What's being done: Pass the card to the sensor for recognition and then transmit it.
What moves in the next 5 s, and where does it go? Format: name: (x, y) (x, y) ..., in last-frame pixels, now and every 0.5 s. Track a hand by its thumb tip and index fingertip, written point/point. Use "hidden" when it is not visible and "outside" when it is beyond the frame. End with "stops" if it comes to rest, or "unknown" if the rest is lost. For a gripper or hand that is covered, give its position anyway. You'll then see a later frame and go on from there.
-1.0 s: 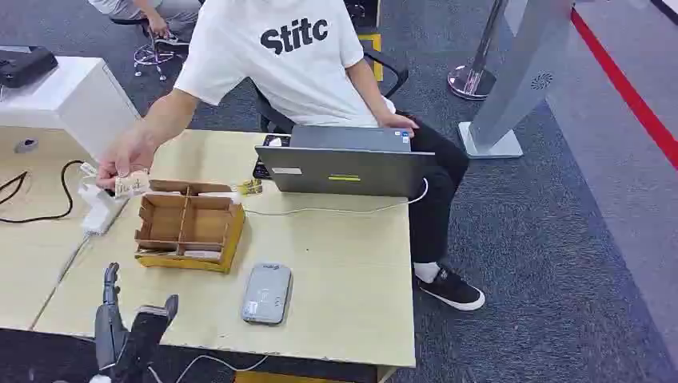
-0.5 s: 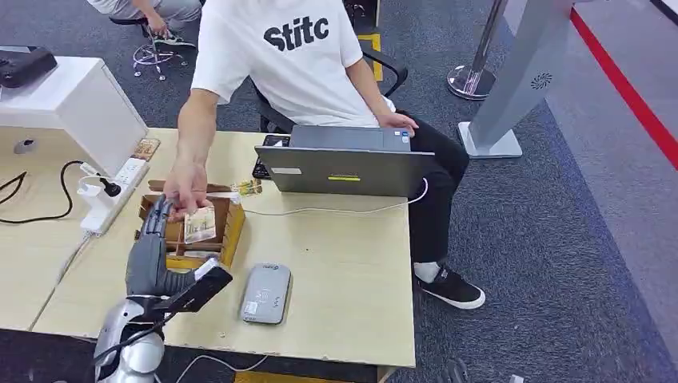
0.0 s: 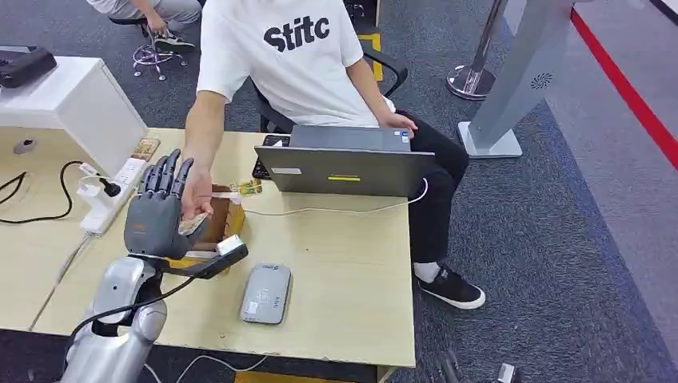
beige printed card: (191, 224) (214, 225) (238, 225) (275, 261) (296, 259) (269, 227) (218, 196) (190, 165) (216, 161) (250, 188) (251, 194)
left robot hand: (207, 219)/(191, 160) (226, 225)/(219, 187) (246, 232)/(247, 214) (278, 265)/(281, 251) (295, 264)/(299, 252) (266, 234)/(268, 224) (214, 204)/(212, 195) (180, 190)/(164, 165) (183, 214)/(148, 160) (185, 248)/(148, 188) (166, 267)/(130, 209)
human hand on the left: (210, 212)/(192, 219) (202, 188)/(184, 202) (193, 164)/(175, 185) (202, 173)/(185, 194) (208, 180)/(191, 201) (202, 179)/(193, 196) (192, 177)/(196, 187) (190, 162)/(198, 174) (216, 159)/(219, 174) (243, 186)/(247, 196) (240, 188)/(244, 198)
human hand on the right: (395, 129)/(412, 138) (395, 130)/(412, 139) (395, 130)/(411, 141) (397, 134)/(410, 146) (397, 137)/(409, 149) (399, 136)/(411, 150) (402, 134)/(415, 149) (403, 135)/(417, 150) (401, 137)/(415, 152) stops

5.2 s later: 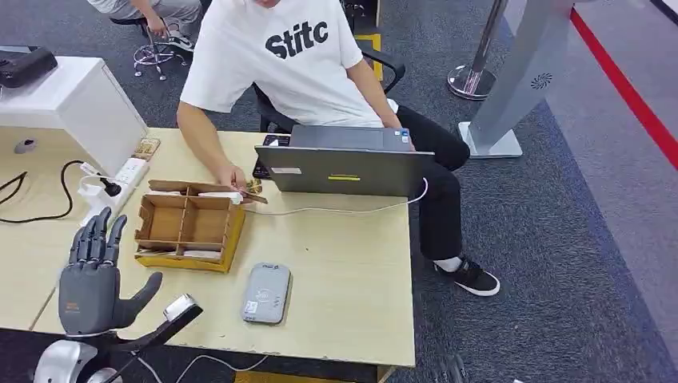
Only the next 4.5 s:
beige printed card: (252, 197) (254, 199) (257, 200) (259, 203) (261, 204) (263, 202) stops
yellow printed card: (156, 252) (156, 252) (156, 252) (157, 252) (161, 254) (163, 248) (163, 235) (163, 223) (151, 188) (133, 170)
left robot hand: (158, 275)/(123, 217) (157, 274)/(134, 217) (156, 272)/(145, 217) (165, 265)/(160, 212) (170, 262)/(166, 210) (167, 256)/(164, 213) (164, 244)/(161, 217) (160, 232)/(158, 221) (142, 200)/(128, 177) (129, 185)/(101, 145)
right robot hand: (450, 375)/(458, 357) (444, 368)/(451, 351) (438, 361)/(445, 345) stops
human hand on the left: (239, 189)/(243, 199) (241, 185)/(241, 195) (243, 181)/(239, 191) (222, 181)/(206, 194) (208, 182)/(189, 198) (210, 181)/(195, 198) (213, 180)/(197, 198) (216, 179)/(200, 197) (181, 171)/(177, 186) (138, 161)/(149, 172)

